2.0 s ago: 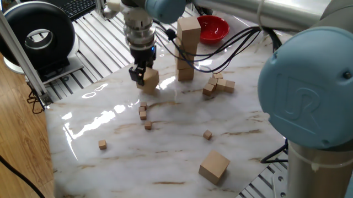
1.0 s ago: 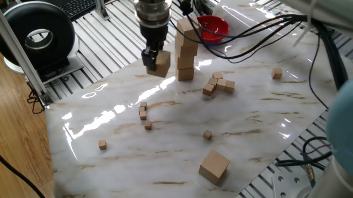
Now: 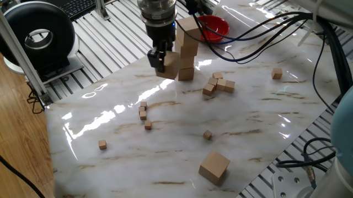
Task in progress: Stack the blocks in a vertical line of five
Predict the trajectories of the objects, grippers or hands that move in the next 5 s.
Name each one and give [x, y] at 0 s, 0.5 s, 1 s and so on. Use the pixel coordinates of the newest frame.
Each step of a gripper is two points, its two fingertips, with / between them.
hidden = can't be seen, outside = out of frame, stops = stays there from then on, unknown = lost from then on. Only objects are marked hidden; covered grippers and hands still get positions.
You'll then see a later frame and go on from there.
large wooden cube: [168, 65] [170, 60] [172, 52] [176, 43] [191, 21] [200, 13] [203, 17] [198, 17] [194, 14] [193, 13] [196, 15]
gripper: [164, 70]/[168, 61] [170, 68]/[175, 59] [167, 64]/[172, 55] [171, 47]/[177, 38] [187, 27]/[190, 19] [200, 17]/[201, 9] [202, 23]/[204, 16] [194, 21]/[197, 16] [191, 17]/[193, 12] [190, 17]/[193, 12] [193, 19]/[195, 14]

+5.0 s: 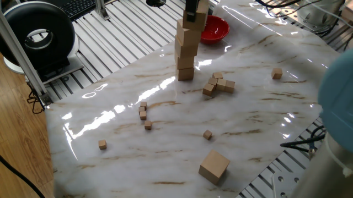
large wooden cube: [196, 15] [198, 15] [200, 15] [201, 15] [195, 14] [194, 13] [192, 12] stops
gripper: [192, 19]/[194, 14] [197, 18]/[198, 12] [203, 17]/[202, 11] [199, 21]/[198, 14] [194, 20]/[192, 13] [194, 18]/[191, 11] [192, 17]/[189, 10] [190, 17]/[186, 9] [187, 17]/[183, 9] [188, 19]/[185, 12] [190, 18]/[187, 11]

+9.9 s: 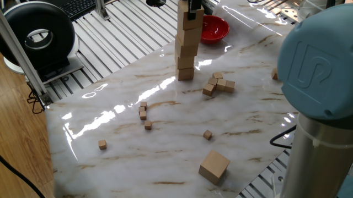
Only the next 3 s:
gripper: [192, 20]/[186, 9] [193, 21]/[186, 7] [194, 21]/[185, 6] [200, 20]/[191, 5] [201, 17]/[191, 1] [206, 13]/outside [213, 13]/outside

